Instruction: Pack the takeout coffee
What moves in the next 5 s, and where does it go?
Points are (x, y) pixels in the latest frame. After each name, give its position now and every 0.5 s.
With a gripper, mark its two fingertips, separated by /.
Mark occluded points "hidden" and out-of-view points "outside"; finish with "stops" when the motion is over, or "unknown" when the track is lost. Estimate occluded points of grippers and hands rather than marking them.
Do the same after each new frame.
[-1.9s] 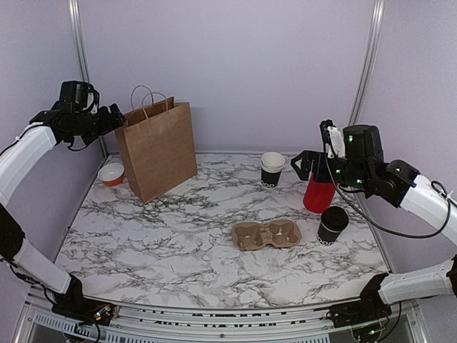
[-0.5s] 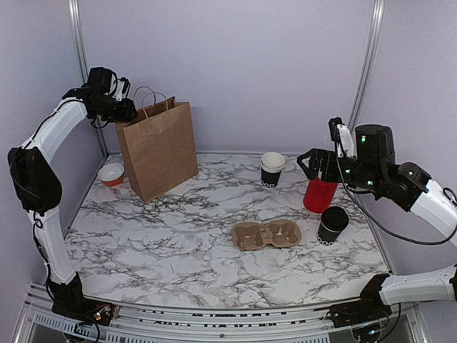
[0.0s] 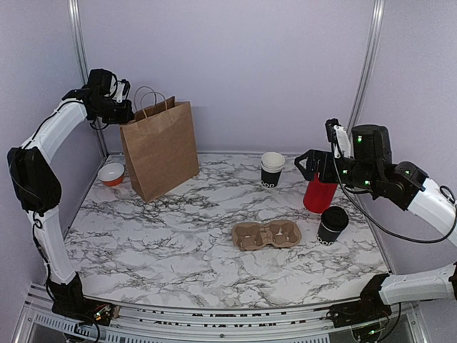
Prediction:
brown paper bag: (160, 149) (161, 154) (161, 160) (158, 163) (165, 173) (175, 187) stops
robot's left gripper: (132, 118)/(133, 117) (135, 115)/(135, 115) (142, 130)/(142, 130) (127, 127)/(127, 127) (164, 172)/(164, 172) (179, 183)/(179, 183) (181, 182)/(181, 182) (181, 182)/(181, 182) (181, 181)/(181, 181) (179, 177)/(179, 177) (178, 177)/(178, 177)
robot's right gripper: (296, 161)/(321, 164) (293, 161)/(318, 164) (284, 164)/(309, 166) (267, 180)/(292, 180) (257, 203)/(284, 201) (263, 214)/(290, 213) (261, 224)/(288, 222) (260, 227)/(286, 225) (258, 233)/(283, 230) (252, 236)/(273, 233) (255, 237)/(272, 235)

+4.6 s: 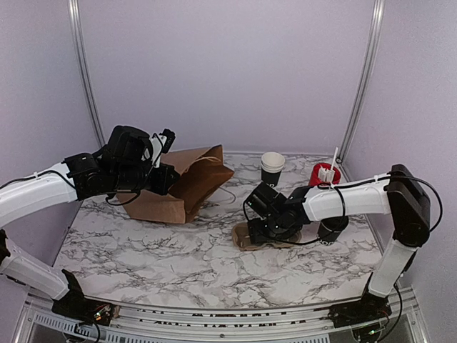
cardboard cup carrier: (266, 235) (266, 235) (265, 235) (265, 235) (265, 235) (265, 235) (265, 235) (266, 235) (266, 234) (265, 234) (265, 222)
robot's right gripper: (251, 236)/(271, 233) (255, 237)/(271, 235) (257, 232)/(269, 230) (259, 225)/(270, 224) (261, 222)/(271, 221) (261, 216)/(272, 215) (252, 231)/(269, 229) (253, 233)/(269, 231) (255, 233)/(275, 230) (257, 239)/(272, 236) (260, 231)/(271, 229)

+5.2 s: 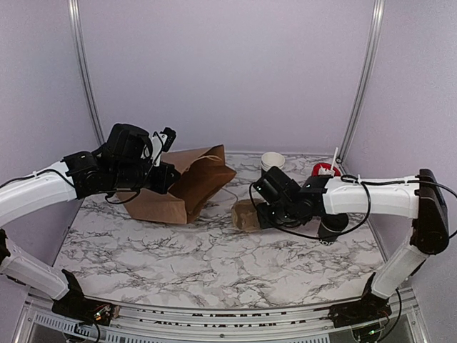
brown paper bag: (178, 185) (185, 184) (193, 184) (206, 183) (215, 180) (210, 175) (207, 178) (211, 185) (215, 191) (215, 196) (222, 190)
cardboard cup carrier: (265, 215) (269, 185) (265, 161) (244, 149) (237, 173) (236, 178) (237, 184) (237, 193) (237, 202) (239, 202) (240, 199)
robot's left gripper: (179, 176)/(179, 176) (186, 170)/(186, 170) (191, 168)/(191, 168) (199, 167)/(199, 167) (198, 152)/(198, 152) (203, 157)/(203, 157) (208, 160)/(208, 160) (211, 172)/(211, 172) (216, 166)/(216, 166) (223, 171)/(223, 171) (225, 165)/(225, 165)
robot's right gripper: (260, 218)/(271, 216) (265, 180)/(278, 178) (267, 161)/(280, 158) (239, 155)/(249, 151) (237, 171)/(246, 166) (236, 180)/(246, 176) (240, 183)/(249, 181) (249, 182)/(258, 181) (245, 202)/(253, 198) (234, 203)/(242, 199) (231, 197)/(240, 191)

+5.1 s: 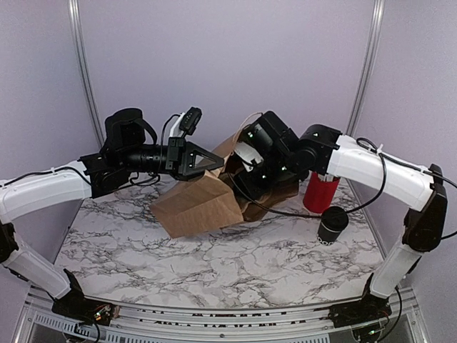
brown paper bag: (225, 188) (226, 194) (218, 194) (217, 193) (217, 195) (219, 199) (220, 203) (221, 204) (221, 204) (224, 207) (226, 210)
cardboard cup carrier: (241, 198) (236, 201) (225, 203) (224, 204) hidden hidden hidden hidden hidden hidden hidden
robot's left gripper: (224, 164)/(224, 164) (206, 175)/(206, 175) (182, 170)/(176, 158) (161, 181)/(168, 171) (181, 220)/(190, 214) (191, 231)/(200, 225) stops
robot's right gripper: (234, 192)/(243, 186) (235, 207)/(242, 201) (218, 203)/(225, 198) (218, 203)/(225, 198) (219, 202)/(226, 196) (223, 212)/(229, 207) (220, 214)/(229, 207) (216, 213)/(231, 201) (216, 205)/(232, 193) (216, 198)/(230, 187) (215, 194)/(230, 184)

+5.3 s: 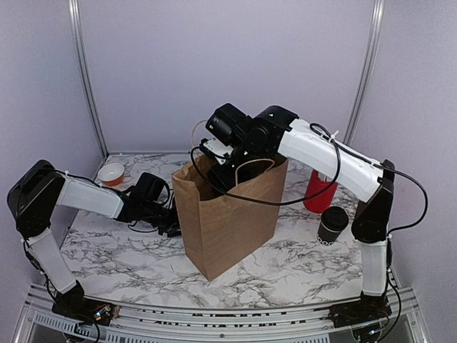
brown paper bag: (228, 212) (228, 211) (231, 210) (229, 205) (225, 202) (223, 202) (224, 202) (225, 204) (219, 204) (214, 203) (211, 202)
robot's left gripper: (191, 231)/(200, 226) (190, 229)/(198, 224) (183, 219)/(192, 214) (173, 195)/(182, 190) (164, 145)/(174, 141) (184, 129)/(192, 129) (199, 126)/(207, 125) (209, 125)/(209, 125) (192, 127)/(192, 127) (187, 128)/(187, 128) (182, 136)/(182, 136)
robot's right gripper: (215, 191)/(230, 182) (215, 182)/(231, 173) (214, 177)/(231, 169) (212, 170)/(230, 162) (209, 178)/(225, 170) (206, 184)/(223, 176) (209, 188)/(225, 179) (213, 184)/(230, 175) (208, 167)/(226, 159) (196, 123)/(219, 118) (206, 93)/(231, 94)

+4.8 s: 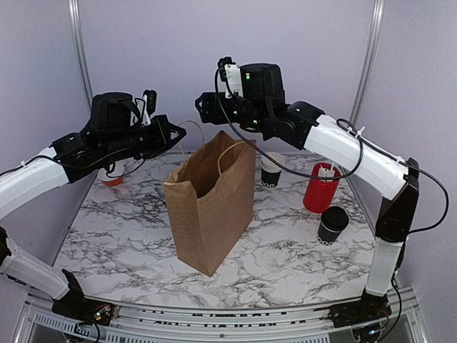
brown paper bag: (211, 202) (205, 202) (194, 201) stops
robot's left gripper: (185, 133)/(185, 133) (176, 131)/(176, 131) (169, 143)/(169, 143) (152, 141)/(160, 133) (114, 145)/(135, 126) (102, 154)/(126, 140) (106, 175)/(129, 163) (107, 183)/(129, 172) (108, 184)/(130, 173) stops
robot's right gripper: (198, 103)/(223, 102) (219, 93)/(245, 95) (235, 124)/(260, 124) (252, 148)/(277, 147) (271, 176)/(299, 174) (318, 199)/(346, 202) (328, 207)/(354, 210) (326, 209)/(349, 213) (326, 214)/(348, 216) (325, 215)/(346, 217) (323, 216)/(343, 218)

